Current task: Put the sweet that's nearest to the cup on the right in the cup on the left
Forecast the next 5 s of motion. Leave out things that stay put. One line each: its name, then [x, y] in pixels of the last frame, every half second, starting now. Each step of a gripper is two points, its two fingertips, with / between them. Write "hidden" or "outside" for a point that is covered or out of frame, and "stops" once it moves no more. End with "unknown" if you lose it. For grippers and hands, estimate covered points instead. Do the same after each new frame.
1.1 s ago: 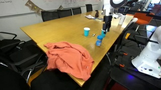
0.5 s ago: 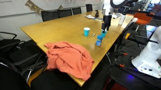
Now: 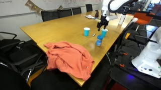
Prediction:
small wrapped sweet: [97, 37] [97, 37] [97, 37] [97, 37] [97, 37] [97, 37] [97, 37] [96, 35] [93, 29] [90, 25] [88, 26]
gripper: [104, 29]/[99, 31] [103, 31]/[97, 32] [103, 32]/[98, 33] [102, 35]/[97, 35] [101, 36]/[96, 36] [100, 36]/[95, 36] [98, 37]/[96, 37] [97, 34]/[95, 34] [95, 27]/[93, 27] [91, 25]/[89, 24] [89, 25]/[87, 24]

